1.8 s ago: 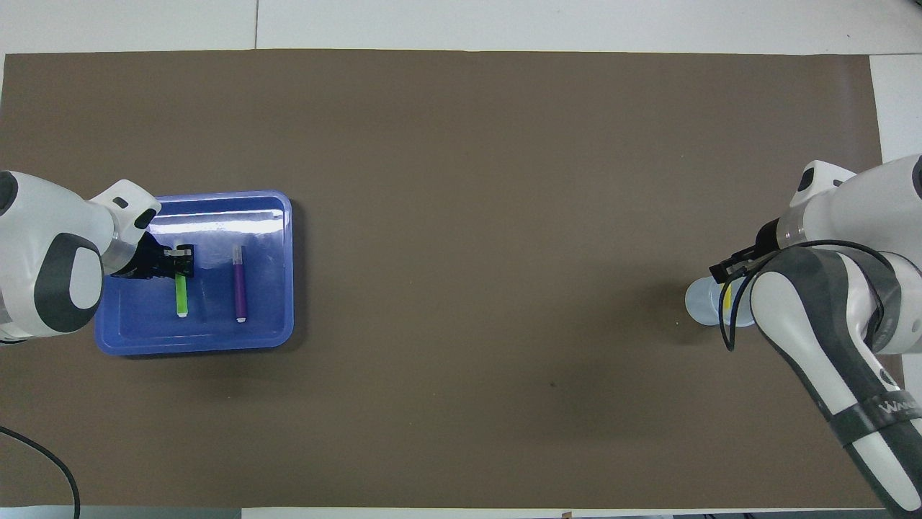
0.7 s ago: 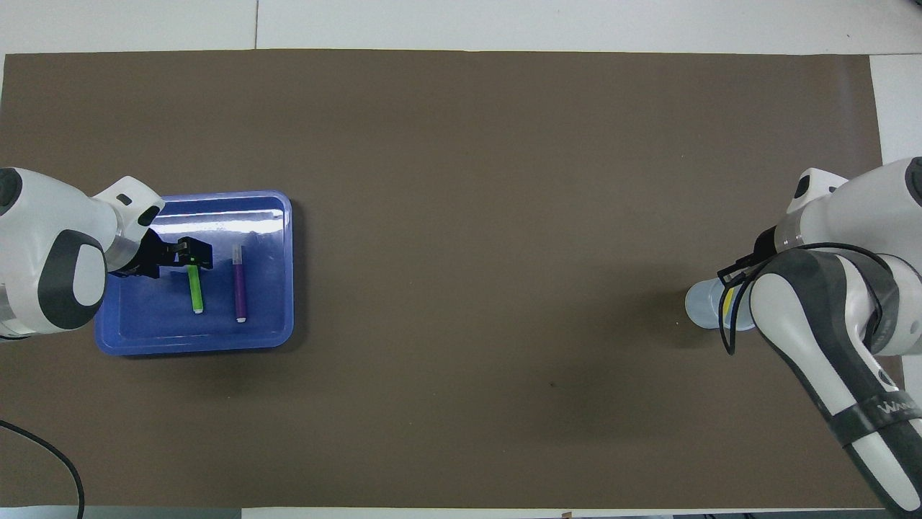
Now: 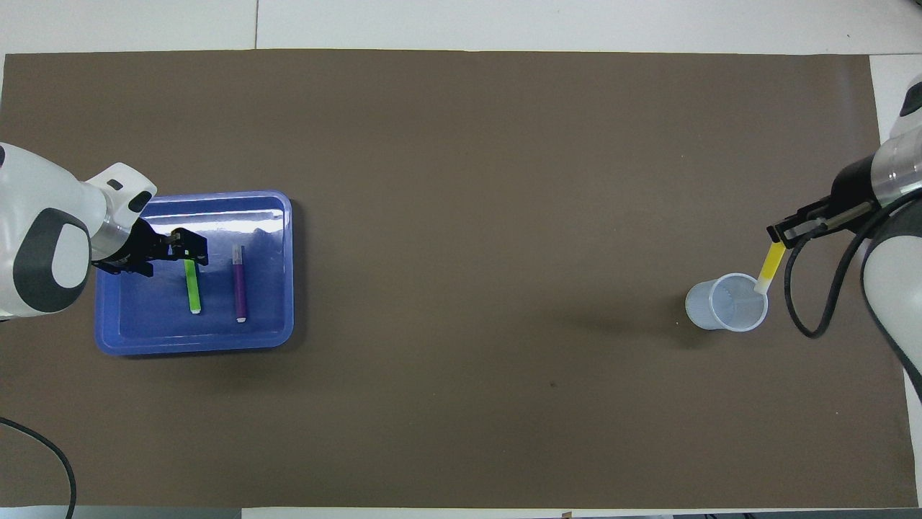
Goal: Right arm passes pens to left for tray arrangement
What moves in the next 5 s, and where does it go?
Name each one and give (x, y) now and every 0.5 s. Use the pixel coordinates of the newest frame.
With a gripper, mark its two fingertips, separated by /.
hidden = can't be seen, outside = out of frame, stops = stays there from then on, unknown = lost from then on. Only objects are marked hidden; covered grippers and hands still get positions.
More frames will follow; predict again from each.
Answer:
yellow pen: (774, 259) (577, 258) (500, 244) (421, 241) stops
robot's left gripper: (202, 252)/(151, 266) (250, 217)/(205, 261) (279, 191)/(266, 265) (310, 194)/(328, 266) (385, 214)/(404, 289) (402, 228)/(423, 302) (395, 210)/(422, 282) (415, 215)/(439, 282) (418, 220)/(437, 272) (424, 230)/(431, 250) (424, 231)/(428, 244)
robot's right gripper: (754, 220)/(741, 225) (608, 229)/(596, 226) (487, 223)/(477, 213) (458, 231)/(449, 220) stops

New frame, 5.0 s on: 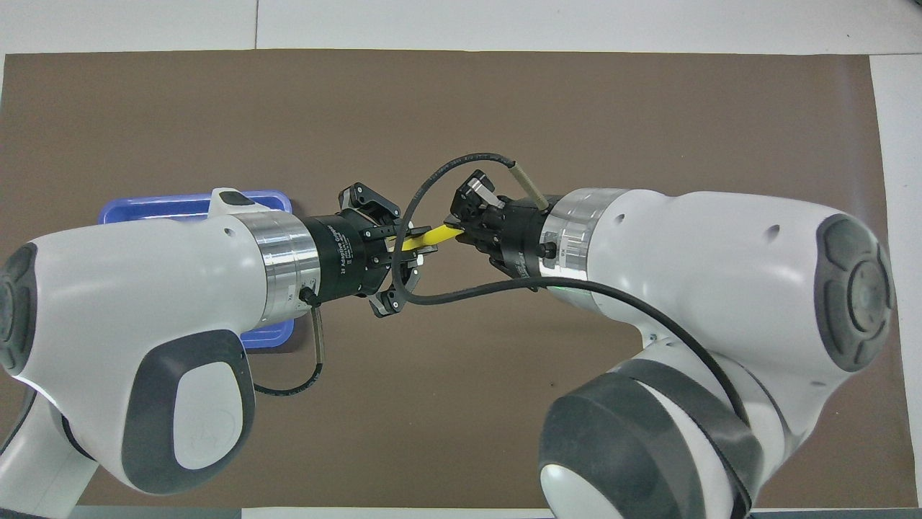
yellow pen: (425, 239) (411, 230) (350, 233) (265, 257) (192, 283) (160, 282) stops
robot's left gripper: (424, 231)/(428, 244) (412, 222)/(416, 236) (384, 219)/(386, 233) (250, 242)/(245, 253) (175, 285)/(165, 288) (161, 275)/(151, 276) (156, 279)/(147, 280) (161, 280)/(140, 282) (172, 277)/(121, 282) (173, 274)/(122, 279) (199, 257)/(145, 261)
robot's right gripper: (462, 232)/(453, 220) (476, 241)/(449, 206) (587, 260)/(533, 213) (784, 247)/(717, 224) (844, 258)/(769, 253) (859, 255)/(785, 252) (868, 260)/(793, 256) (875, 271)/(799, 266) (875, 267)/(801, 260) (879, 266)/(805, 258) (906, 257)/(828, 247)

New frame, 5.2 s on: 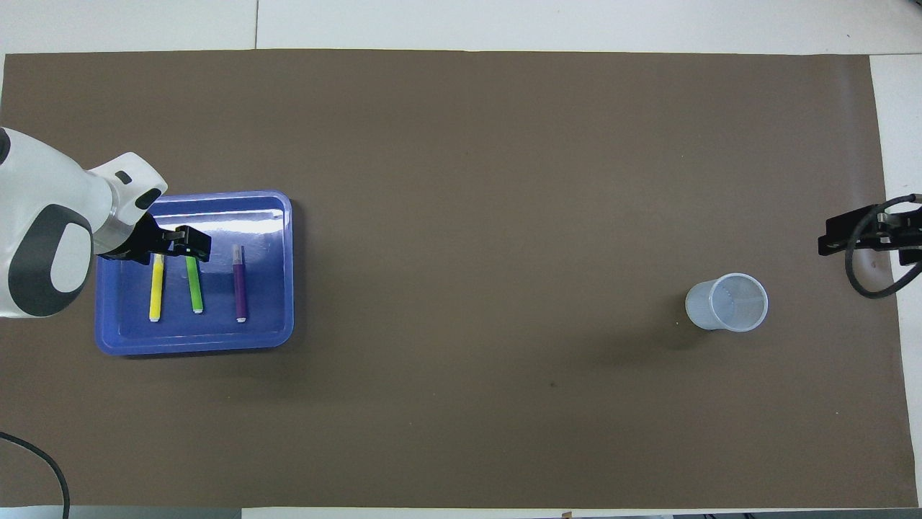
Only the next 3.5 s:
robot's left gripper: (203, 252)/(147, 255) (204, 244)/(138, 249) (201, 274)/(123, 276) (175, 280)/(88, 283) (180, 258)/(104, 268) (171, 258)/(88, 266) (169, 247)/(88, 254) (152, 235)/(71, 247)

